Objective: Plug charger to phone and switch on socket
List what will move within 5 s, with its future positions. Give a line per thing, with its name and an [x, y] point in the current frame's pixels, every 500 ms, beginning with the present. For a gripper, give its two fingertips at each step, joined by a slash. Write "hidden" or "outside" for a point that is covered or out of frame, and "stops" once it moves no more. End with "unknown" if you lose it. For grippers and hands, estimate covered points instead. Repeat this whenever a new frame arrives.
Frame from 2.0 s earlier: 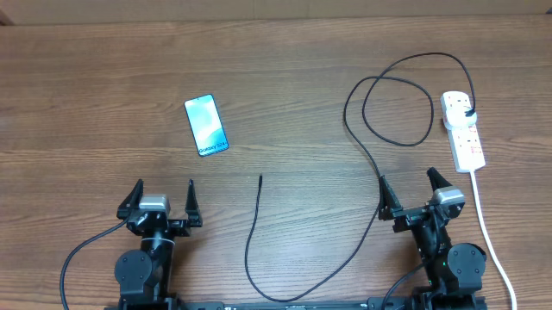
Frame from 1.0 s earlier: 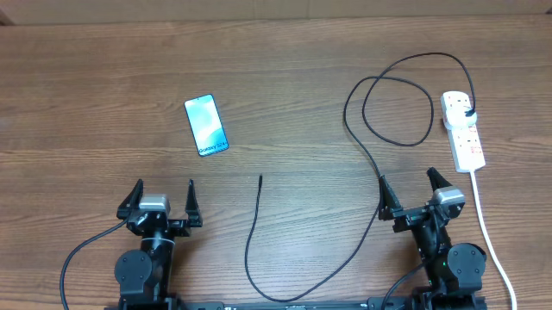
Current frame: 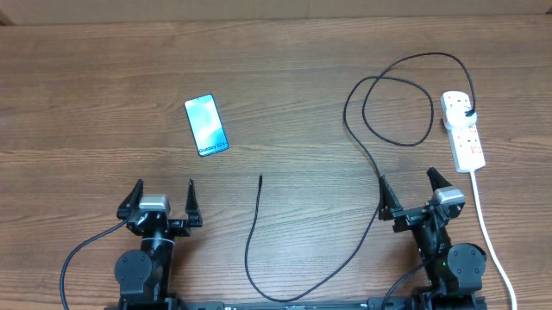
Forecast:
robot's left gripper: [143, 182]/[190, 182] [143, 182]/[190, 182] [143, 182]/[190, 182] [143, 182]/[190, 182] [143, 182]/[190, 182] [143, 182]/[190, 182] [143, 182]/[190, 182] [130, 177]/[182, 177] [126, 145]/[177, 142] [137, 115]/[183, 106] [160, 140]/[198, 125]

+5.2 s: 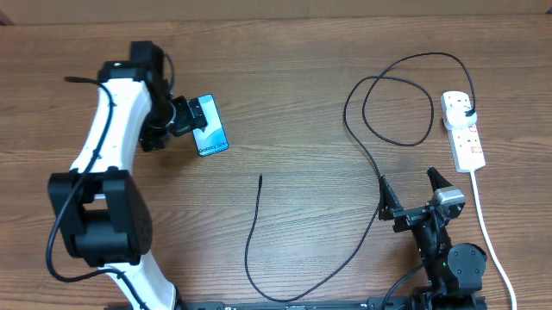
robot's left gripper: [167, 146]/[205, 130] [185, 125]/[222, 107] [186, 125]/[222, 106] [187, 116]/[224, 102] [186, 122]/[222, 109] [187, 127]/[223, 114] [188, 132]/[223, 119] stops

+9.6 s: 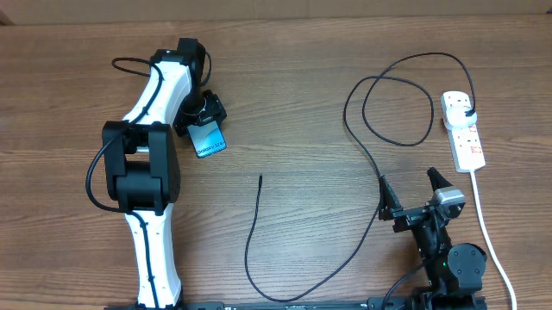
blue-screen smartphone: [202, 127] [202, 127] [202, 127] [206, 125] [224, 114] [243, 103] [259, 94] [266, 89] stops
robot's left gripper: [191, 135]/[217, 124] [191, 135]/[217, 124] [192, 135]/[216, 124] [191, 136]/[216, 125] [188, 118]/[214, 106] [233, 102]/[253, 80] [258, 103]/[269, 71] [264, 99]/[272, 65] stops

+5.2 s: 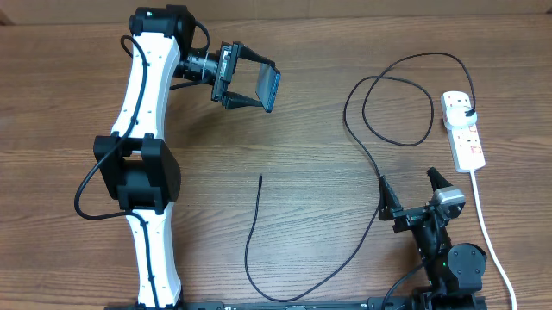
blue-screen smartphone: [267, 87] [267, 87] [267, 87] [267, 87] [267, 88] [253, 102] [241, 113] [241, 115] [245, 113] stops
robot's left gripper: [264, 98]/[272, 64] [264, 98]/[272, 64] [264, 98]/[272, 64] [264, 98]/[272, 64] [263, 99]/[272, 65] [244, 116]/[260, 88] [231, 127]/[252, 104] [233, 128]/[254, 105] [239, 124]/[259, 100] stops
robot's right gripper: [384, 178]/[429, 169] [384, 178]/[429, 169] [384, 178]/[429, 169] [384, 178]/[429, 169] [384, 178]/[429, 169] [384, 178]/[429, 169] [384, 178]/[429, 169] [384, 178]/[429, 169] [386, 176]/[431, 167] [380, 176]/[421, 164] [350, 134]/[381, 123]

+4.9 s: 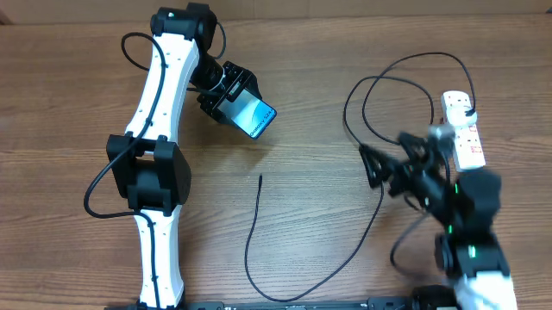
blue-screen smartphone: [246, 111] [245, 110] [248, 111] [271, 115] [287, 121] [303, 126] [316, 132] [317, 134] stops
robot's left gripper: [240, 123]/[258, 99] [239, 123]/[257, 98] [241, 124]/[258, 99] [264, 128]/[280, 103] [295, 134]/[312, 109] [303, 138]/[317, 112] [310, 143]/[324, 117] [310, 144]/[324, 119] [313, 146]/[327, 121] [312, 148]/[328, 119] [300, 147]/[323, 113]
robot's right gripper: [360, 143]/[395, 132] [329, 128]/[341, 127] [325, 124]/[338, 137] [322, 121]/[337, 137] [323, 121]/[338, 137] [327, 123]/[341, 138] [325, 128]/[333, 136] [326, 130]/[330, 133] [327, 131]/[329, 132] [328, 131]/[329, 131] [334, 130]/[334, 130]

